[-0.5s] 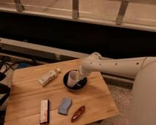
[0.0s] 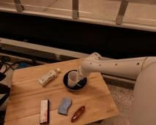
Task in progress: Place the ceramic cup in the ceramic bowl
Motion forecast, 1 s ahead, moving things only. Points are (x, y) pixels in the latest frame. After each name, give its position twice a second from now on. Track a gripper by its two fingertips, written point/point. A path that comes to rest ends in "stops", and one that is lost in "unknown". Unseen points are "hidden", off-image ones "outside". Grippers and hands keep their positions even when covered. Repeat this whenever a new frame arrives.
robot's right gripper: (76, 78)/(82, 77) (72, 78)/(86, 76) (70, 78)/(88, 76)

